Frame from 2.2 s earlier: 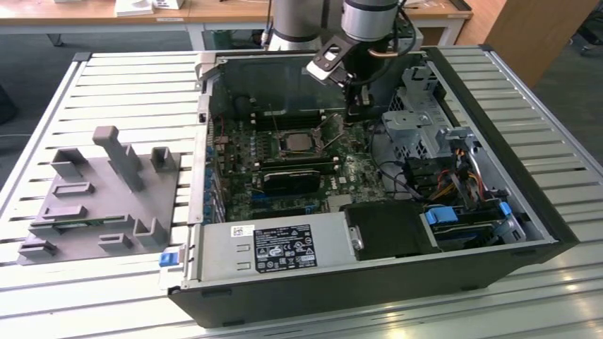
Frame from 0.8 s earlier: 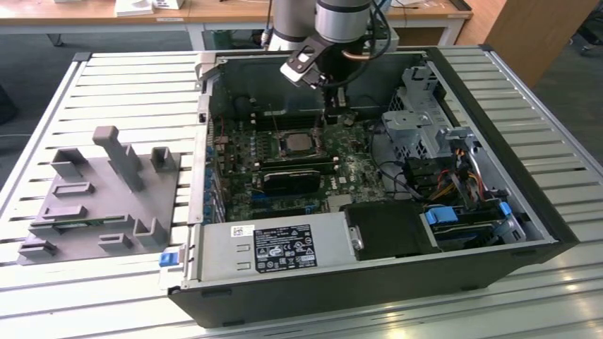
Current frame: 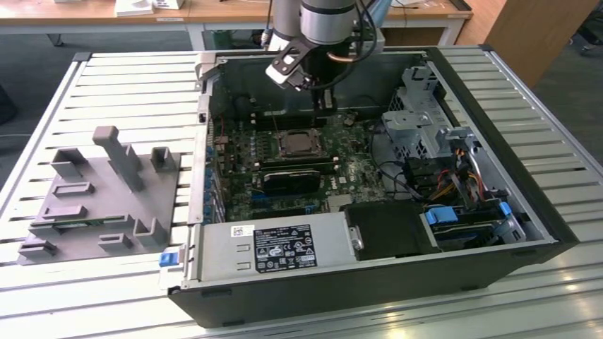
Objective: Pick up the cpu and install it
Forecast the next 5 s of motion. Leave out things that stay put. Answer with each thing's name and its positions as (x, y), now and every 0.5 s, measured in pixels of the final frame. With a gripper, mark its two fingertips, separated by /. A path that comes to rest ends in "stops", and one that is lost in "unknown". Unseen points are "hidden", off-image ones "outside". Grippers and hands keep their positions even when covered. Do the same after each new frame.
metal CPU socket load plate: (308, 130) (306, 132) (304, 135) (302, 137) (301, 139) stops
gripper: (320, 133)/(320, 133) (314, 136)/(314, 135) (304, 139)/(304, 139) (303, 141)/(303, 141) (296, 144)/(296, 144) (291, 146)/(291, 146) stops

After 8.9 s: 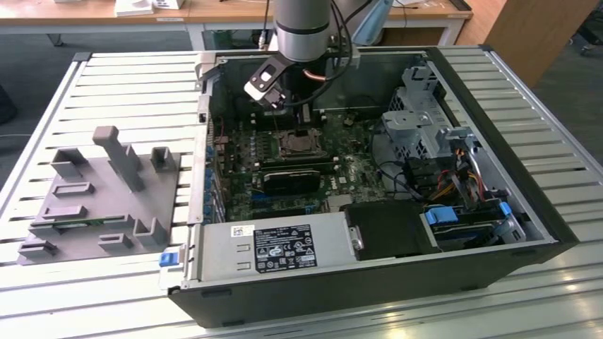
gripper: (302, 144)/(302, 144) (302, 143)/(302, 143) (302, 142)/(302, 142) (302, 141)/(302, 141) (302, 141)/(302, 141) (303, 139)/(303, 139) (303, 135)/(303, 135) (303, 129)/(303, 129) stops

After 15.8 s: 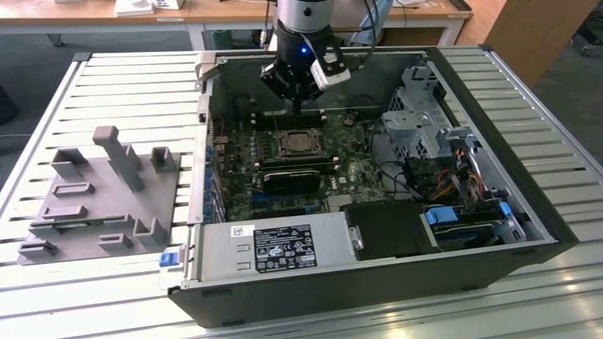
gripper: (297, 122)/(296, 122) (296, 122)/(296, 122) (295, 123)/(295, 123) (295, 125)/(295, 125) (294, 126)/(294, 126) (289, 126)/(289, 126) (285, 127)/(285, 127) stops

